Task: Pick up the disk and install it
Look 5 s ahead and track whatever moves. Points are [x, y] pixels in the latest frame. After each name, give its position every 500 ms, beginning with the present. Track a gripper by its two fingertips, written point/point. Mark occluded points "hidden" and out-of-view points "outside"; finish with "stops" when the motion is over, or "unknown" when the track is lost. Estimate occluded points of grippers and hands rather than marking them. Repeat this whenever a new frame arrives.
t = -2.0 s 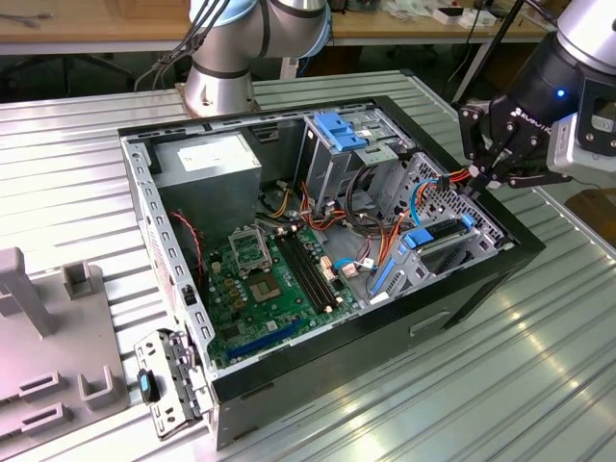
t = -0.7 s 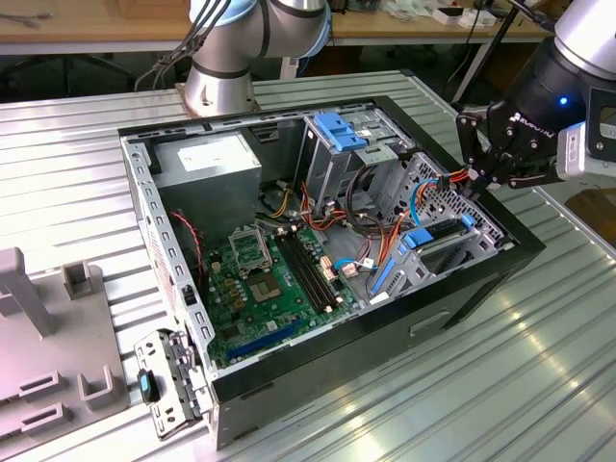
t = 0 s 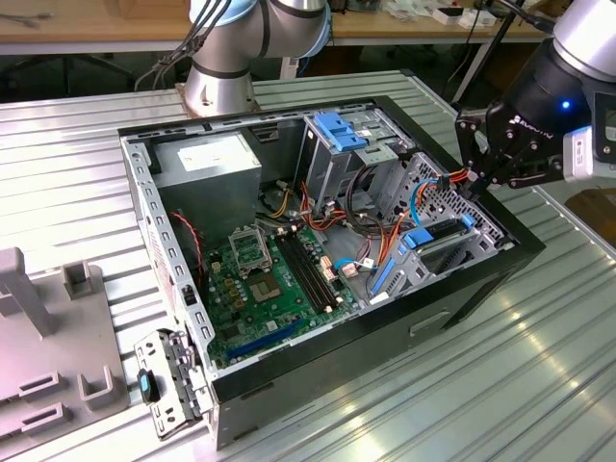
gripper: [470, 190]/[470, 190] [469, 191]/[469, 190] [471, 190]/[471, 190] [473, 187]/[472, 187] [472, 181]/[472, 181] [468, 172]/[468, 172] [463, 164]/[463, 164] [459, 159]/[458, 159] [461, 158]/[461, 158] [469, 155]/[469, 155] [470, 157]/[470, 157]

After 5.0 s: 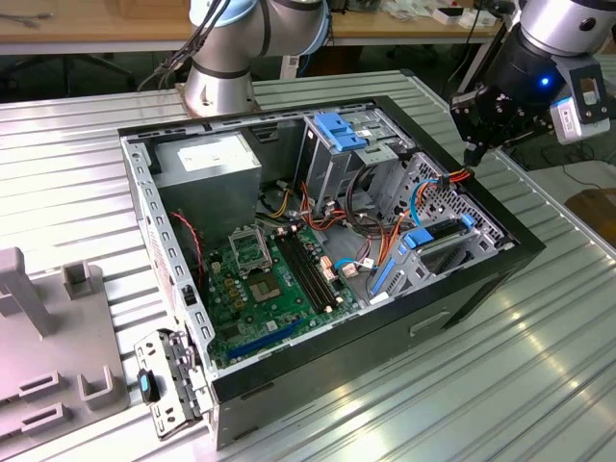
gripper: [470, 157]/[470, 157] [471, 160]/[471, 160] [470, 159]/[470, 159] [470, 158]/[469, 158] [472, 160]/[468, 160] [474, 161]/[468, 162] [481, 163]/[466, 164] [478, 167]/[462, 168] [477, 168]/[462, 169] [472, 168]/[468, 169] [475, 166]/[471, 167]

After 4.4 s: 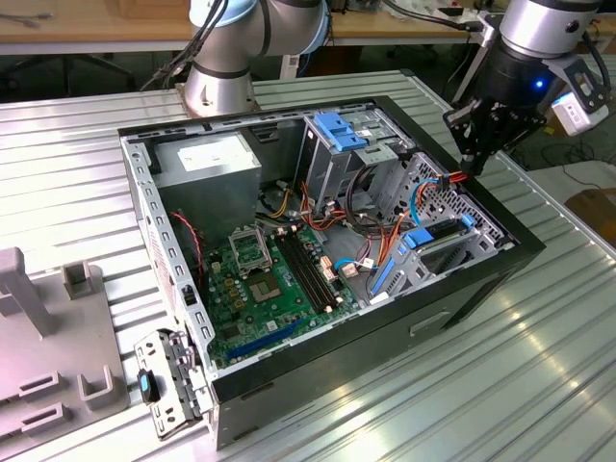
black SATA power cable connector: [469, 173] [469, 173] [470, 173] [471, 173] [471, 174] [470, 175] [469, 177] [468, 177] [468, 178] [468, 184] [468, 188]
gripper: [472, 168]/[468, 169] [475, 167]/[471, 167] [475, 167]/[471, 167] [475, 168]/[470, 168] [474, 169]/[469, 169] [474, 171]/[469, 170] [474, 172]/[469, 171] [474, 173]/[469, 172] [473, 174]/[468, 173] [475, 182]/[470, 180] [473, 183]/[468, 181]

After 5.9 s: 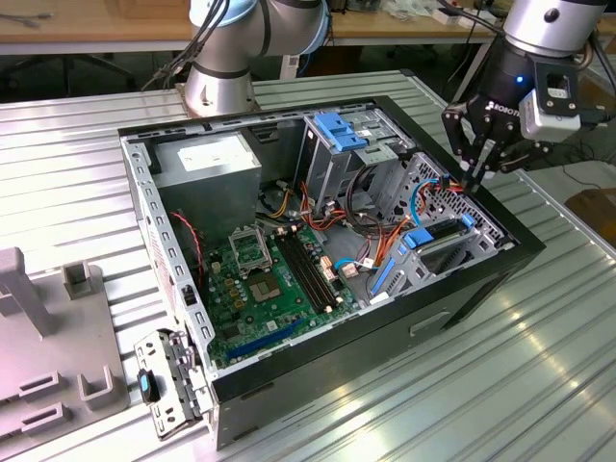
black SATA power cable connector: [467, 191] [466, 192] [465, 193] [464, 193] [462, 194] [461, 195] [461, 195] [461, 195] [458, 198] [455, 201] [452, 204]
gripper: [472, 185]/[467, 183] [472, 187]/[467, 185] [471, 188]/[466, 186] [469, 188]/[464, 186] [468, 189]/[463, 187] [467, 189]/[462, 187] [466, 189]/[461, 187] [466, 190]/[461, 188] [464, 193]/[459, 191] [461, 194]/[457, 192] [456, 198]/[452, 195]

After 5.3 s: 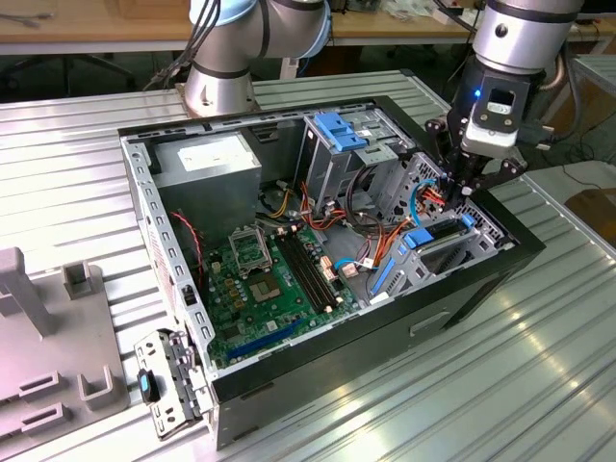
black SATA power cable connector: [449, 206] [450, 208] [451, 210] [452, 213] [452, 214] [452, 216] stops
gripper: [455, 200]/[451, 197] [452, 203]/[449, 201] [456, 201]/[452, 198] [461, 206]/[457, 203] [457, 209]/[453, 206] stops

